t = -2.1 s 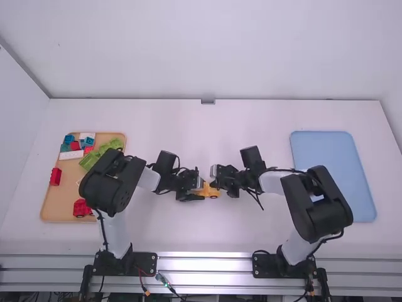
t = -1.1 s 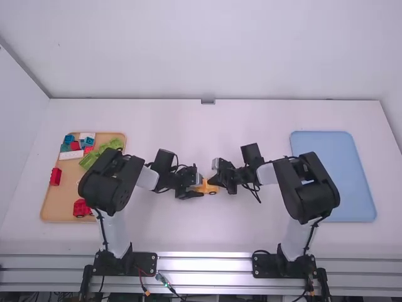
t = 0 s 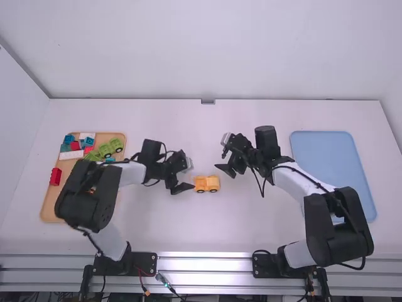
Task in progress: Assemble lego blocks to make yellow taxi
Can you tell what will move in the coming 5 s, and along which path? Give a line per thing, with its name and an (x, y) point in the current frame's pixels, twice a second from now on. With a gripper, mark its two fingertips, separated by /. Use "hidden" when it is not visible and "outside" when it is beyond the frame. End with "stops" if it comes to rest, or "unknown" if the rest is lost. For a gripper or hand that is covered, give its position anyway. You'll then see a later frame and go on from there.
small yellow lego brick: hidden (104, 196) (104, 196) (104, 196) (104, 196) (104, 196) (104, 196) (104, 196) (104, 196) hidden (181, 140)
robot's left gripper: (189, 164)/(194, 187) (134, 156)/(155, 162) (97, 193)/(118, 180) (98, 202)/(111, 191) (100, 199)/(110, 191) (100, 200)/(110, 193) (101, 200)/(110, 193) (102, 201)/(111, 195) (104, 198)/(110, 193) (113, 166)/(120, 163) (184, 141)/(187, 147)
robot's right gripper: (216, 165)/(226, 142) (214, 157)/(225, 134) (214, 155)/(225, 132) (213, 153)/(225, 130) (213, 153)/(225, 131) (212, 152)/(224, 130) (208, 153)/(221, 130) (208, 152)/(221, 130) (208, 150)/(221, 128) (205, 142)/(221, 124) (206, 149)/(212, 130)

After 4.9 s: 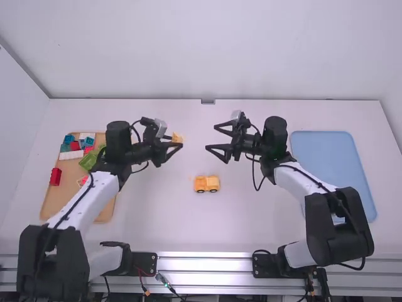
small yellow lego brick: (177, 139) (197, 145) (204, 149) (205, 150) (205, 152) (207, 155) (195, 170) (182, 185) stops
robot's left gripper: (176, 139)/(180, 144) (205, 147)/(205, 155) (208, 151)/(207, 157) (208, 151)/(207, 158) (208, 145)/(206, 167) (171, 154)/(186, 159) (107, 161)/(129, 149) (81, 167)/(104, 149) (81, 169)/(104, 151) (103, 141)/(128, 137) (171, 152)/(179, 174)
robot's right gripper: (206, 147)/(214, 127) (205, 156)/(207, 139) (203, 156)/(203, 145) (202, 152)/(203, 147) (201, 151)/(202, 146) (203, 150)/(206, 145) (180, 170)/(182, 164) (177, 186)/(178, 181) (177, 192)/(179, 170) (174, 163)/(177, 139) (208, 165)/(213, 139)

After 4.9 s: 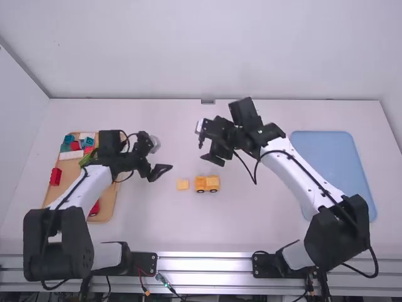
small yellow lego brick: (182, 185) (182, 185) (182, 185) (183, 185) (183, 183) (185, 179) (195, 179) (199, 180) stops
robot's left gripper: (159, 146)/(171, 166) (185, 170)/(185, 192) (186, 175)/(185, 193) (183, 180)/(185, 191) (184, 182)/(185, 188) (185, 174)/(186, 181) (196, 178)/(197, 185) (199, 176)/(199, 183) stops
robot's right gripper: (202, 156)/(208, 129) (216, 183)/(221, 159) (221, 190)/(224, 166) (218, 192)/(220, 168) (218, 191)/(220, 167) (213, 195)/(214, 171) (209, 193)/(210, 174) (209, 190)/(209, 177) stops

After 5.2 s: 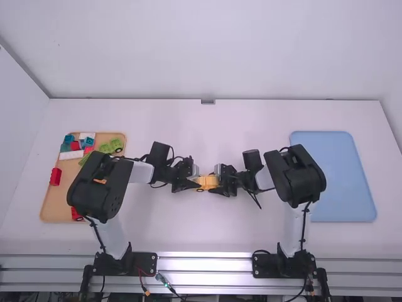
robot's left gripper: (200, 179)/(200, 186) (202, 177)/(202, 184) (201, 176)/(202, 183) (201, 176)/(201, 183) (201, 174)/(201, 187) (199, 173)/(201, 188) (200, 167)/(202, 189) (202, 173)/(203, 184) (203, 178)/(203, 187) stops

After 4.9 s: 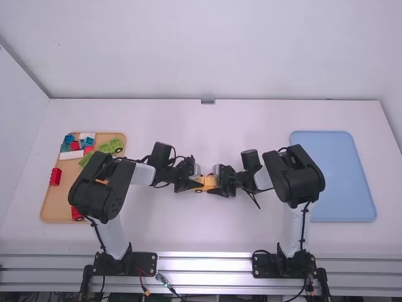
robot's left gripper: (203, 178)/(203, 185) (203, 178)/(203, 185) (205, 177)/(205, 184) (205, 177)/(205, 184) (205, 177)/(205, 184) (204, 171)/(206, 190) (204, 164)/(205, 177) (203, 181)/(203, 181) (204, 180)/(204, 180) (177, 121)/(190, 140) (118, 155)/(142, 151)

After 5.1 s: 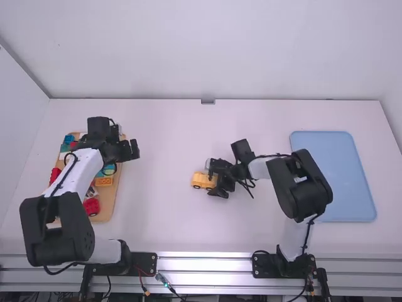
robot's left gripper: (114, 157)/(138, 150) (108, 172)/(127, 156) (98, 189)/(107, 175) (100, 188)/(107, 177) (99, 194)/(109, 179) (98, 190)/(108, 176) (98, 191)/(106, 180) (99, 192)/(107, 182) (104, 195)/(111, 185) (107, 193)/(111, 187) (107, 194)/(112, 188)
robot's right gripper: (210, 193)/(212, 172) (221, 182)/(227, 160) (220, 180)/(225, 156) (219, 180)/(224, 157) (219, 180)/(224, 157) (218, 179)/(224, 156) (218, 179)/(224, 155) stops

